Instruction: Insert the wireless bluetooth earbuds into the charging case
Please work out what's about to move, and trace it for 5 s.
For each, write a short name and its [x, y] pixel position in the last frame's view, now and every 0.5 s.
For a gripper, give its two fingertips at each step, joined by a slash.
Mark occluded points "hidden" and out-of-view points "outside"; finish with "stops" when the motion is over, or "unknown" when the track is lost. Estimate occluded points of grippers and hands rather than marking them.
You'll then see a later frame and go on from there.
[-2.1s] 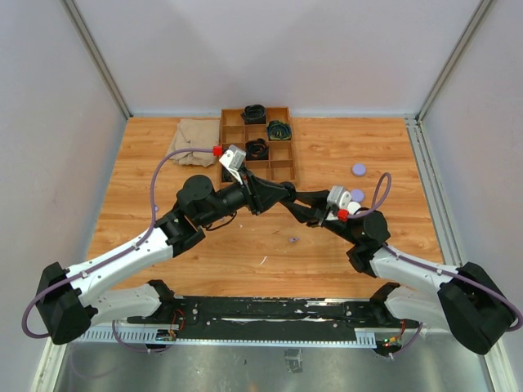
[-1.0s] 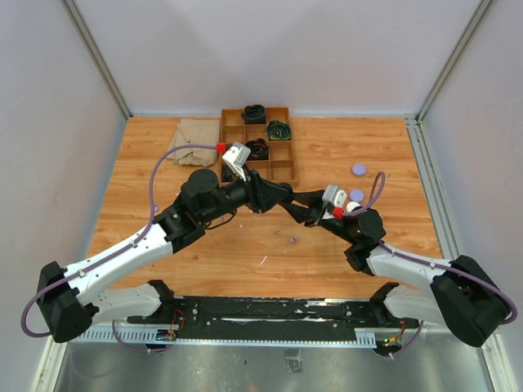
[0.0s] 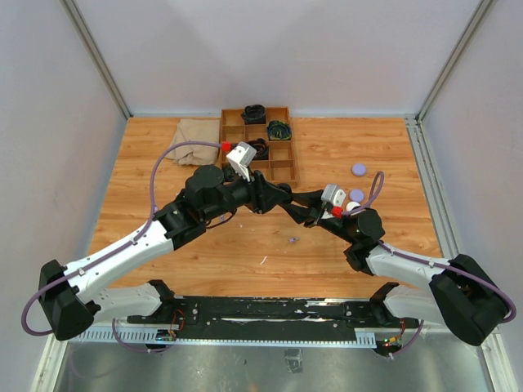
black charging case: [284, 194] [283, 194] [281, 195] [280, 196] [279, 196] [279, 197] [278, 198] [277, 198] stops
robot's left gripper: [279, 188]/[287, 193] [276, 185]/[285, 191] [275, 184]/[284, 190] [275, 189]/[283, 195] [277, 193]/[285, 199] [268, 187]/[283, 197] [258, 183]/[274, 192] [271, 192]/[282, 200] [270, 191]/[278, 199] stops
robot's right gripper: [277, 201]/[280, 194] [276, 201]/[280, 195] [275, 203]/[279, 196] [274, 203]/[277, 196] [273, 202]/[276, 196] [273, 203]/[276, 196] [271, 205]/[274, 198] [270, 205]/[272, 198] [270, 206]/[272, 199] [269, 208]/[271, 201] [268, 210]/[270, 203]

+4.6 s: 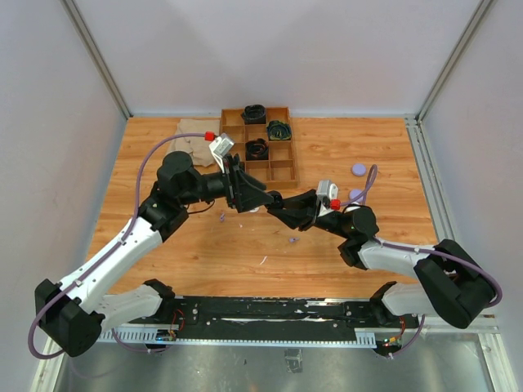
black charging case: [275, 200] [274, 201] [273, 204] [277, 204] [294, 198] [317, 192] [326, 192] stops
robot's left gripper: [265, 187]/[273, 197] [269, 193]/[276, 200] [270, 196]/[274, 204] [262, 190]/[269, 201] [204, 166]/[231, 174] [174, 180]/[206, 182] [170, 179]/[202, 180] stops
robot's right gripper: [268, 208]/[270, 201] [268, 209]/[269, 202] [267, 210]/[269, 203] [269, 211]/[271, 204] [298, 202]/[302, 198] [318, 196]/[323, 195] [319, 195]/[324, 196] [322, 192]/[333, 195] [341, 189]/[358, 190] [350, 197]/[368, 192] [349, 200]/[360, 195]

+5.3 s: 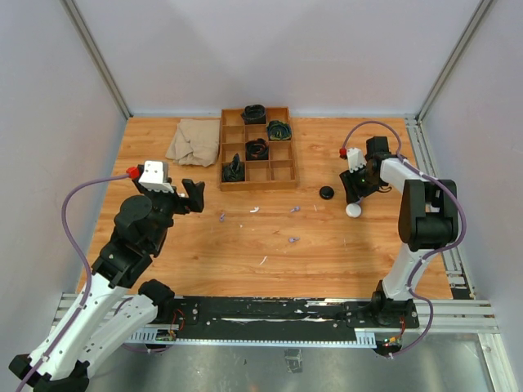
purple charging case: [356, 196] [355, 195] hidden hidden hidden hidden [261, 199] [260, 201] [260, 196] [264, 201] [265, 204]
robot's left gripper: [171, 178]/[203, 181] [176, 177]/[207, 181] [192, 177]/[221, 183] [213, 181]/[237, 186] [236, 189]/[251, 194] [250, 196]/[262, 200] [256, 198]/[263, 201] [258, 199]/[261, 201] [258, 193]/[261, 196] [263, 199]/[264, 205] [263, 202]/[264, 209]
robot's right gripper: [348, 201]/[359, 196] [348, 198]/[359, 193] [313, 194]/[324, 186] [282, 200]/[293, 190] [264, 210]/[275, 198] [255, 209]/[266, 196] [254, 207]/[265, 194] [254, 211]/[268, 192] [270, 209]/[282, 185] [272, 219]/[276, 196] [267, 218]/[268, 203]

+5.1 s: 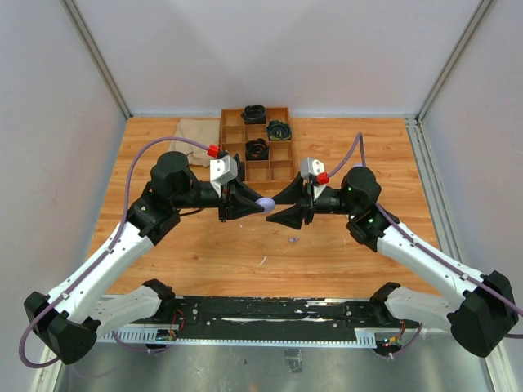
purple charging case: [266, 204] [266, 205] [266, 206] [266, 207] [265, 207] [266, 206] [266, 205] [266, 205] [266, 206] [275, 208] [284, 210]
robot's left gripper: [264, 202]/[264, 209] [264, 202]/[265, 209] [264, 203]/[265, 210] [265, 205]/[266, 212] [260, 194]/[264, 217] [255, 185]/[263, 209] [253, 183]/[263, 205] [249, 179]/[261, 201] [240, 172]/[257, 193] [213, 171]/[237, 178] [200, 189]/[225, 188]
robot's right gripper: [267, 217]/[267, 203] [265, 215]/[265, 205] [265, 215]/[264, 206] [264, 215]/[264, 207] [264, 214]/[263, 207] [264, 214]/[263, 207] [264, 214]/[264, 207] [265, 216]/[265, 209] [266, 215]/[266, 208] [273, 217]/[275, 211] [283, 220]/[285, 214]

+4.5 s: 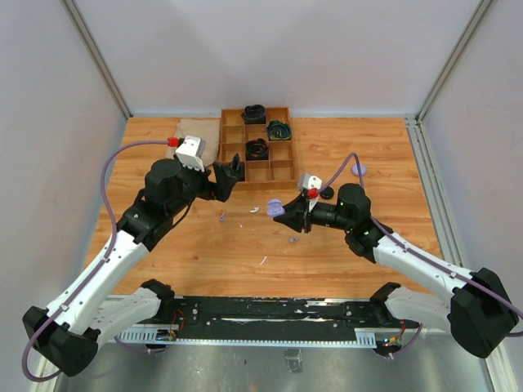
purple charging case: [275, 208] [285, 211] [290, 206] stops
robot's left gripper: [210, 171]/[235, 177] [201, 191]/[225, 189] [211, 205]/[232, 203] [218, 207]/[238, 205] [223, 211]/[242, 210] [224, 223]/[241, 223] [217, 221]/[236, 221] [213, 220]/[227, 221] [215, 222]/[224, 223] stops
robot's right gripper: [274, 217]/[276, 211] [283, 219]/[286, 213] [289, 213]/[292, 208] stops

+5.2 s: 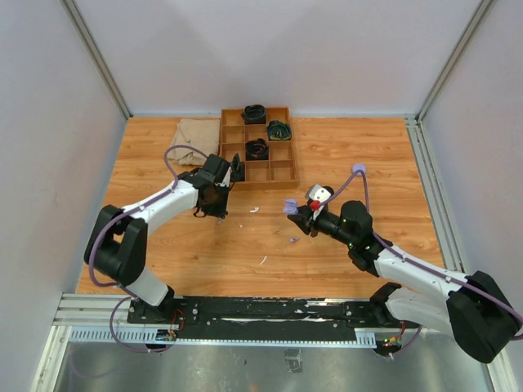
purple charging case: [290, 207] [289, 202] [285, 196] [281, 192] [278, 190] [278, 189] [279, 188] [280, 189] [283, 194] [289, 202] [293, 207]
purple earbud: [220, 219] hidden [249, 181] [256, 184] [266, 186] [271, 186] [273, 187] [276, 191] [280, 196] [285, 204] [290, 209]
robot's left gripper: [220, 215]/[224, 216] [232, 189]/[236, 189] [247, 182]/[250, 183] [257, 184]/[259, 186] [267, 187]/[269, 189] [272, 186]/[274, 188] [272, 187]/[274, 189] [264, 184]/[273, 191] [243, 179]/[261, 185] [208, 189]/[232, 187] [171, 199]/[194, 191]
robot's right gripper: [288, 215]/[292, 209] [286, 210]/[290, 204] [282, 206]/[285, 200] [276, 200]/[279, 193] [272, 200]/[275, 193] [272, 199]/[275, 192] [273, 198]/[275, 191] [273, 197]/[276, 190] [277, 199]/[280, 193] [286, 210]/[290, 204] [290, 214]/[294, 208]

